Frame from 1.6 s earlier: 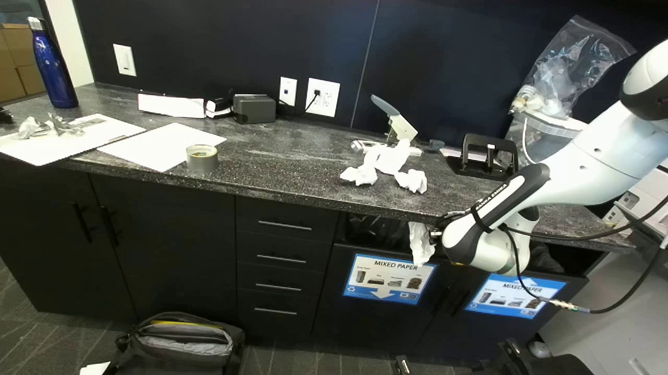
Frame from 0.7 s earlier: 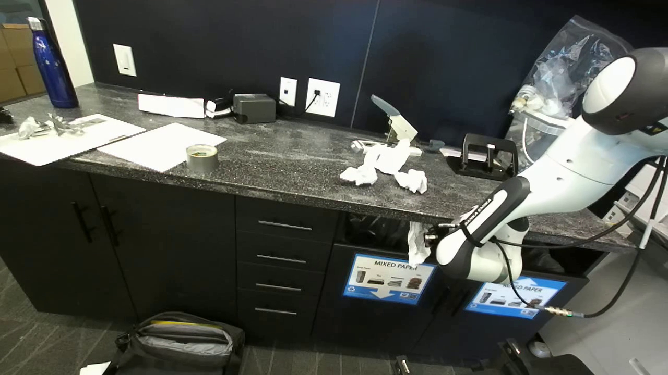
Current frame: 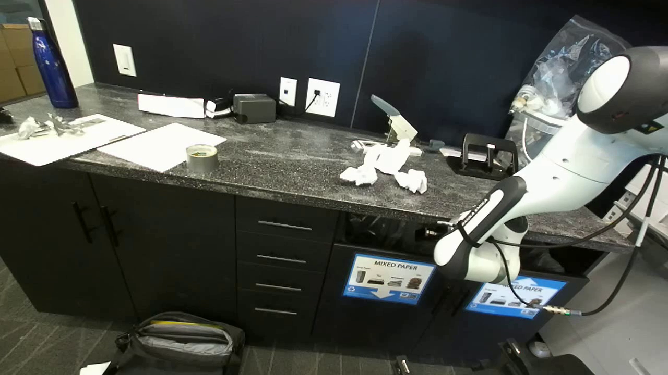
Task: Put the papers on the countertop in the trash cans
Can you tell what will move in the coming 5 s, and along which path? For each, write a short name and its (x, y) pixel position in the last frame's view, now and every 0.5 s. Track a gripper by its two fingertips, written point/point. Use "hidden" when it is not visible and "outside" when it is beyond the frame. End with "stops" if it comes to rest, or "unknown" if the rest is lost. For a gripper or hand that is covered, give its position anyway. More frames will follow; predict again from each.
gripper: (439, 243)/(417, 239) (445, 244)/(419, 241) (447, 242)/(416, 241) (463, 191)/(433, 194) (454, 170)/(431, 175) (423, 175)/(406, 182) (422, 169)/(406, 178) (426, 167)/(410, 176) (432, 169)/(416, 178) (428, 178)/(414, 184) (421, 186)/(413, 188)

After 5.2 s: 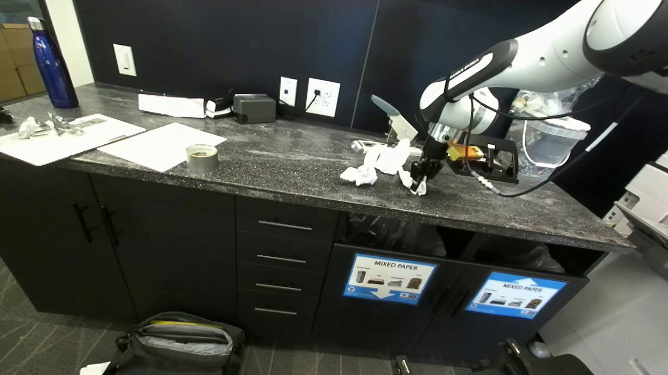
crumpled white paper: (413, 182) (421, 194) (426, 213) (431, 231) (435, 248) (429, 247) (423, 245) (414, 237) (412, 237) hidden hidden
gripper: (420, 189)/(415, 190) (427, 202)/(425, 202) (437, 220)/(434, 220) (438, 254)/(435, 254) (440, 259)/(437, 259) (442, 261)/(439, 261) (423, 252)/(421, 252) (414, 244)/(411, 244) (417, 245)/(405, 244) (427, 248)/(403, 246) (432, 258)/(403, 257)

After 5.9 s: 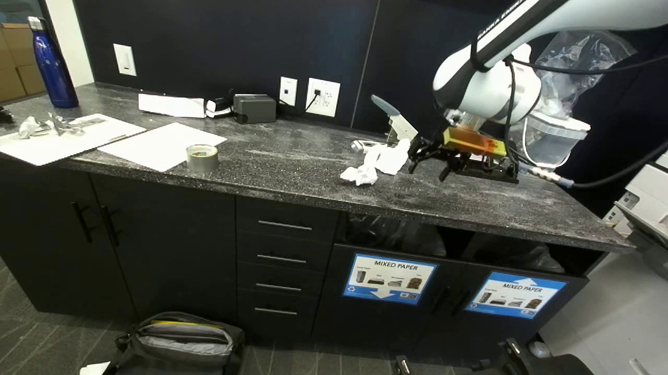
crumpled white paper: (392, 158) (392, 158) (392, 158) (392, 158) (392, 158) (395, 160) (402, 161) (420, 168) (429, 179) (435, 194) (440, 210)
gripper: (440, 179)/(412, 173) (414, 151)/(389, 141) (400, 160)/(377, 153) (406, 162)/(383, 157) (406, 165)/(383, 161) (405, 169)/(389, 165) (405, 169)/(400, 168) (424, 176)/(422, 176) (435, 188)/(433, 188) (440, 204)/(438, 204) (445, 220)/(442, 220)

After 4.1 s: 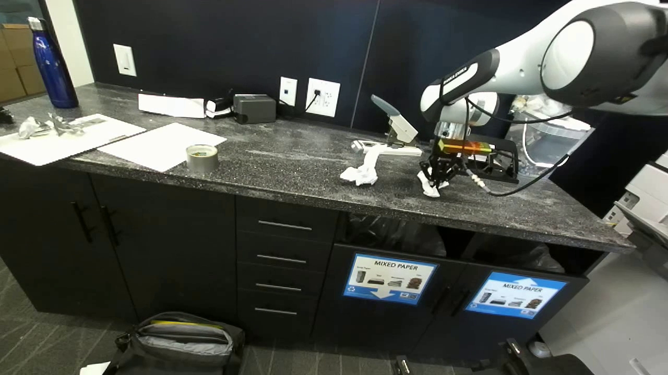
crumpled white paper: (431, 182) (437, 198) (439, 216) (439, 253) (443, 287) (438, 276) (420, 270) (411, 247) (420, 240) hidden hidden
gripper: (436, 192)/(434, 192) (442, 210)/(440, 210) (444, 223)/(442, 223) (446, 266)/(443, 266) (452, 306)/(450, 306) (445, 291)/(443, 291) (427, 285)/(425, 285) (414, 260)/(412, 261) (421, 242)/(419, 243) (422, 242)/(420, 242) (416, 239)/(414, 239)

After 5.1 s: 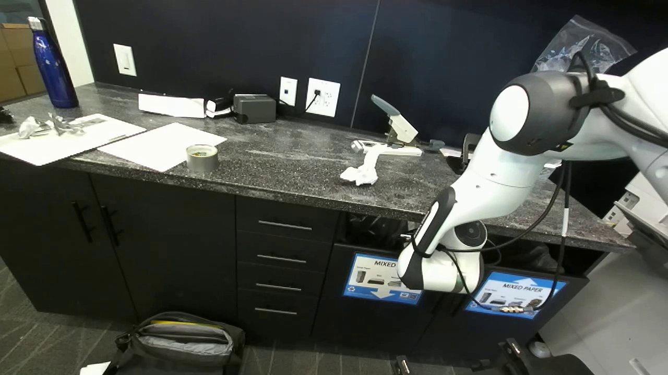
crumpled white paper: (362, 170) (362, 170) (362, 170) (362, 170) (362, 170) (362, 170) (362, 170) (363, 170) (365, 171) (375, 176) (396, 202)
gripper: (417, 239)/(413, 239) (423, 240)/(405, 240) (431, 245)/(404, 246) (416, 247)/(388, 247) (406, 191)/(375, 182) (407, 164)/(378, 150) (389, 173)/(363, 158) (382, 177)/(357, 162) (377, 184)/(358, 173) (381, 187)/(374, 184) (403, 215)/(400, 215)

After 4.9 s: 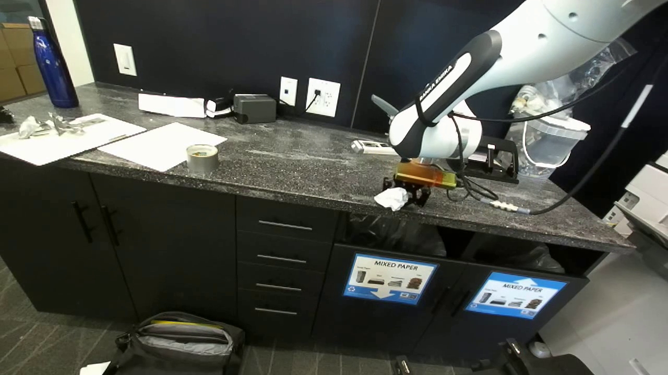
crumpled white paper: (394, 196) (409, 239) (422, 251) (410, 251) (397, 241) (394, 238) (390, 235) (389, 234) (390, 236) hidden hidden
gripper: (400, 211)/(397, 210) (416, 251)/(413, 251) (428, 258)/(426, 258) (417, 261)/(415, 261) (404, 247)/(402, 246) (401, 241)/(399, 241) (397, 244)/(395, 243) (399, 243)/(394, 241) (409, 245)/(390, 237) (414, 237)/(390, 228) (412, 245)/(386, 238)

